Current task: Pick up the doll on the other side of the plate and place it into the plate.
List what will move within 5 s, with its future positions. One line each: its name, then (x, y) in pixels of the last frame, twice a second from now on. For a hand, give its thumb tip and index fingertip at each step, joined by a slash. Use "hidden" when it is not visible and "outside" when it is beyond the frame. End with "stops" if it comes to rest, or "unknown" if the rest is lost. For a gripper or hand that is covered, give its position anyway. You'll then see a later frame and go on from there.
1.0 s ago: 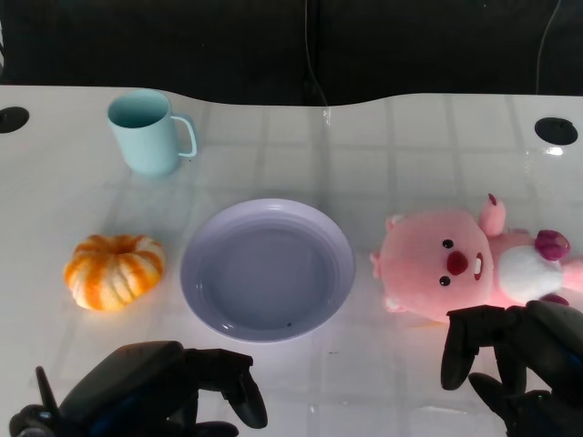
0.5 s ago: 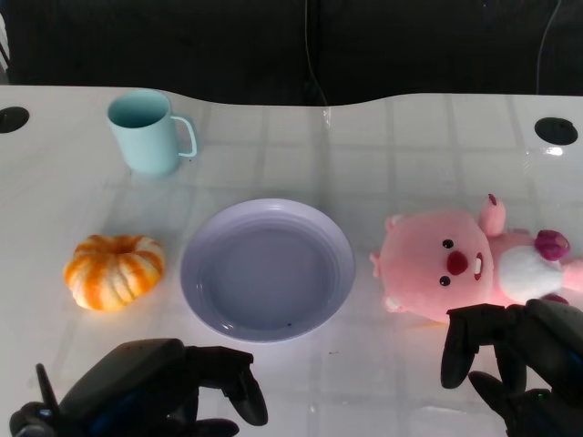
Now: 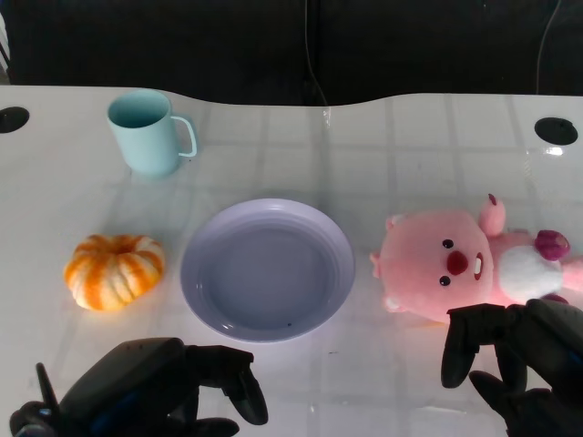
pink plush doll: (477, 268) (477, 268) (477, 268) (478, 264) (480, 260) (478, 250) (474, 254) (449, 233) (383, 206) (313, 207) (286, 229)
left robot hand: (236, 427)/(261, 420) (235, 427)/(260, 420) (235, 427)/(260, 420) (235, 431)/(261, 424) (236, 435)/(262, 430) (234, 435)/(262, 435) (234, 435)/(262, 435) (235, 435)/(264, 435) (238, 435)/(268, 435) (248, 435)/(278, 435) (256, 435)/(286, 435)
right robot hand: (473, 374)/(450, 383) (470, 341)/(435, 310) (486, 323)/(479, 231) (494, 313)/(491, 221) (501, 305)/(496, 228) (499, 286)/(493, 223) (497, 281)/(489, 227) (478, 255)/(467, 200) (418, 226)/(402, 166) (351, 225)/(333, 164) (321, 242)/(300, 179)

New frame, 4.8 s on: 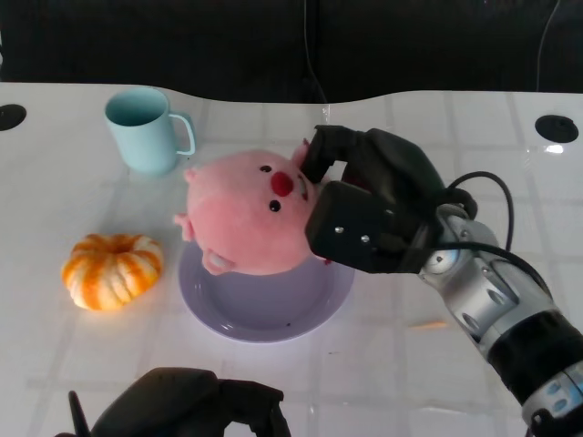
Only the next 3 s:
pink plush doll: (288, 218) (283, 247) stops
left robot hand: (255, 435)/(285, 435) (258, 435)/(288, 435) (257, 435)/(288, 435) (257, 435)/(288, 435) (249, 435)/(279, 435) (244, 435)/(272, 435) (240, 435)/(266, 430)
right robot hand: (327, 239)/(309, 177) (312, 248)/(287, 183) (352, 266)/(324, 219) (392, 285)/(362, 254) (465, 354)/(445, 364) (475, 382)/(457, 391) (468, 387)/(447, 393)

